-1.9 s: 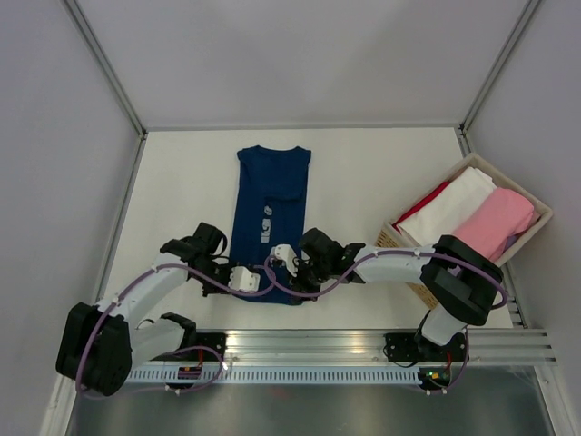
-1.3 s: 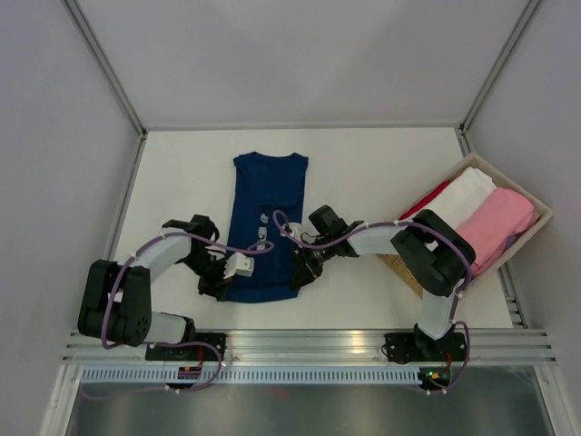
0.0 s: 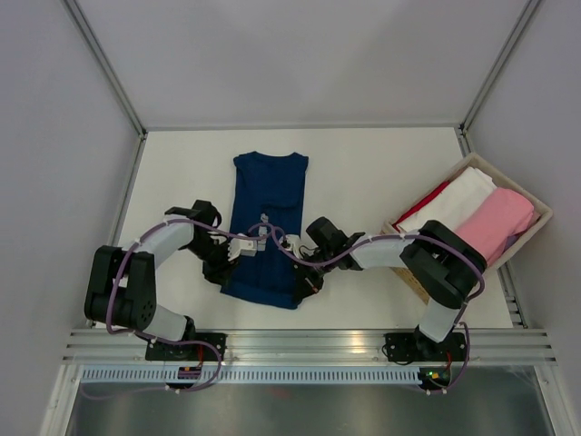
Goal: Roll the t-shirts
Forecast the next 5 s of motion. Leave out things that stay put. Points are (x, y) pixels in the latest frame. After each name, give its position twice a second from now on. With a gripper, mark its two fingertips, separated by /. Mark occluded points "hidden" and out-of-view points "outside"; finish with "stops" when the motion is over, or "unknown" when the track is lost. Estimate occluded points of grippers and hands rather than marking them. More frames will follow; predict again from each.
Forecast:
robot's left gripper: (229, 279)/(230, 286) (224, 263)/(228, 271) (227, 253)/(232, 270) (237, 271)/(239, 286) (239, 278)/(239, 278) (239, 279)/(239, 279) (239, 280)/(239, 280) (235, 282)/(235, 282) (231, 277)/(232, 277) stops
robot's right gripper: (293, 300)/(293, 300) (295, 293)/(295, 293) (295, 287)/(295, 287) (296, 286)/(296, 286) (298, 288)/(304, 282) (292, 297)/(299, 286) (298, 293)/(298, 293) (293, 293)/(293, 293) (296, 282)/(297, 282) (293, 271)/(299, 264) (290, 306)/(293, 291)

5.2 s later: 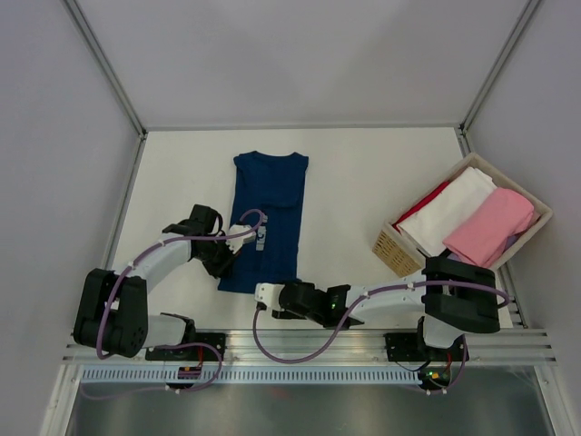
robot's left gripper: (230, 274)/(230, 274) (221, 252)/(227, 259) (231, 264)/(236, 278) (229, 279)/(232, 295) (228, 288)/(228, 288) (225, 294)/(225, 297) (227, 281)/(228, 287) (229, 275)/(229, 275) (230, 274)/(230, 274) (226, 263)/(228, 266) (231, 251)/(236, 262)
robot's right gripper: (290, 302)/(292, 287) (289, 294)/(289, 294) (295, 292)/(295, 292) (295, 291)/(295, 291) (296, 296)/(296, 296) (294, 294)/(294, 294) (294, 284)/(294, 284) (294, 280)/(299, 275) (289, 284)/(295, 277) (291, 275)/(291, 275) (291, 273)/(291, 273)

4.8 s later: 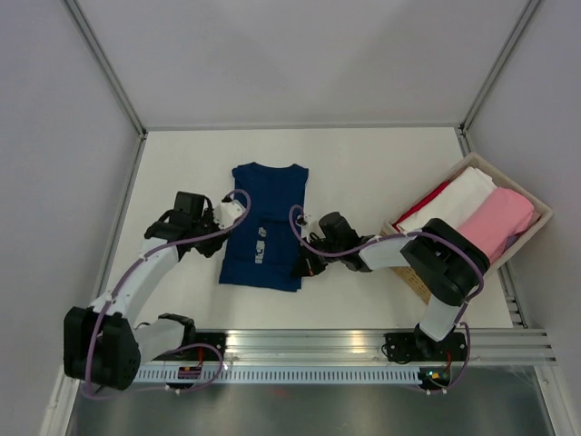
navy blue t-shirt: (266, 228) (266, 227) (266, 227) (264, 229) (263, 231) (263, 236) stops
robot's left gripper: (216, 240)/(222, 247) (226, 272)/(229, 287) (228, 276)/(228, 276) (230, 282)/(230, 282) (229, 284)/(229, 284) (228, 286)/(228, 286) (224, 295)/(224, 295) (225, 284)/(225, 286) (231, 278)/(231, 278) (228, 284)/(228, 284) (231, 272)/(231, 272)
robot's right gripper: (292, 274)/(292, 274) (292, 272)/(292, 272) (292, 270)/(295, 268) (294, 292)/(298, 275) (297, 300)/(297, 287) (295, 288)/(295, 288) (296, 307)/(296, 307) (301, 289)/(301, 289) (299, 285)/(299, 285) (300, 290)/(300, 290) (300, 273)/(301, 271)

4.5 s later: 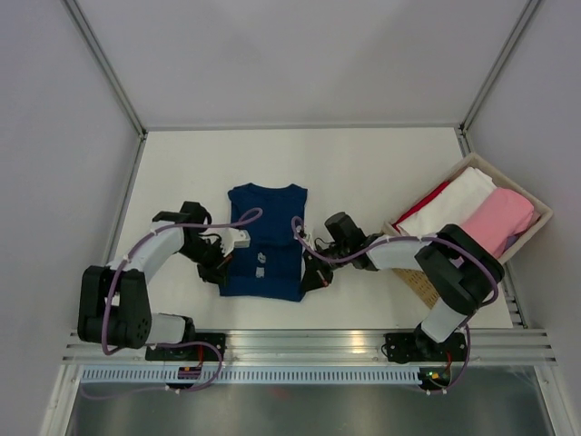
robot's left gripper: (228, 284)/(228, 284) (231, 272)/(231, 272) (230, 271)/(230, 271) (230, 271)/(230, 271) (217, 255)/(219, 257) (215, 246)/(221, 260) (227, 265)/(230, 286) (229, 278)/(229, 280) stops
robot's right gripper: (300, 290)/(300, 290) (300, 273)/(301, 271) (294, 294)/(297, 280) (292, 292)/(292, 280) (292, 280)/(292, 280) (293, 282)/(293, 282) (294, 284)/(294, 284) (295, 282)/(295, 282) (298, 297)/(298, 297) (303, 282)/(306, 277) (292, 288)/(296, 280)

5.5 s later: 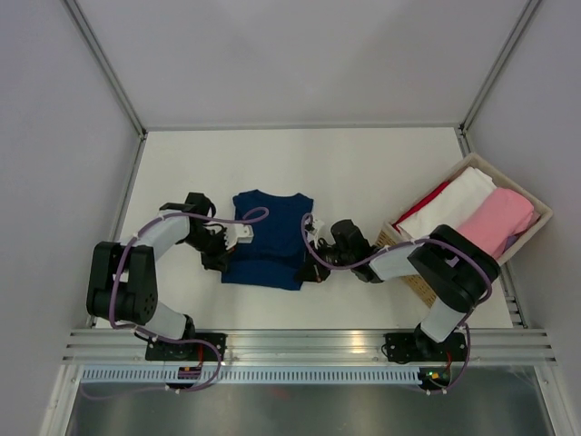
navy blue t-shirt: (269, 240) (271, 236) (273, 234) (273, 231) (273, 230) (273, 229) (273, 229) (272, 228) (274, 230) (274, 238) (272, 257)
robot's left gripper: (228, 270)/(228, 270) (223, 246)/(230, 255) (241, 255)/(245, 266) (247, 252)/(250, 258) (249, 248)/(252, 254) (250, 247)/(253, 253) (249, 247)/(252, 253) (241, 244)/(247, 256) (235, 253)/(238, 271) (235, 263)/(235, 264) (225, 289)/(225, 289)
robot's right gripper: (295, 279)/(295, 279) (294, 276)/(294, 276) (296, 272)/(296, 272) (297, 268)/(298, 268) (295, 263)/(300, 256) (290, 288)/(292, 273) (293, 278)/(294, 268) (293, 269)/(293, 269) (295, 274)/(295, 274) (295, 277)/(295, 277) (293, 303)/(293, 303)

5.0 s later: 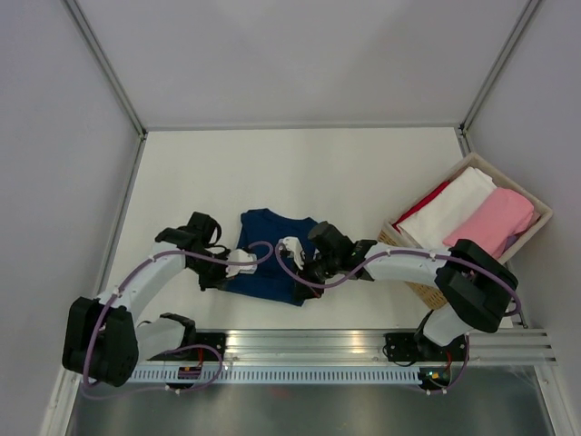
navy blue t-shirt: (271, 257) (273, 260) (272, 258) (269, 253) (269, 249) (269, 245) (269, 241) (269, 240) (266, 243) (264, 244) (264, 254)
robot's left gripper: (225, 286)/(225, 286) (229, 270)/(231, 283) (234, 269)/(234, 269) (234, 268)/(234, 268) (233, 265)/(233, 265) (219, 238)/(225, 247) (237, 268)/(239, 287) (239, 264)/(239, 264) (239, 272)/(239, 272) (237, 276)/(237, 276) (233, 282)/(233, 282)
robot's right gripper: (293, 299)/(293, 299) (299, 296)/(299, 296) (302, 281)/(302, 281) (301, 277)/(306, 271) (301, 271)/(301, 271) (302, 267)/(302, 267) (300, 260)/(300, 260) (300, 256)/(303, 254) (299, 281)/(303, 264) (294, 284)/(295, 269) (293, 286)/(293, 286)

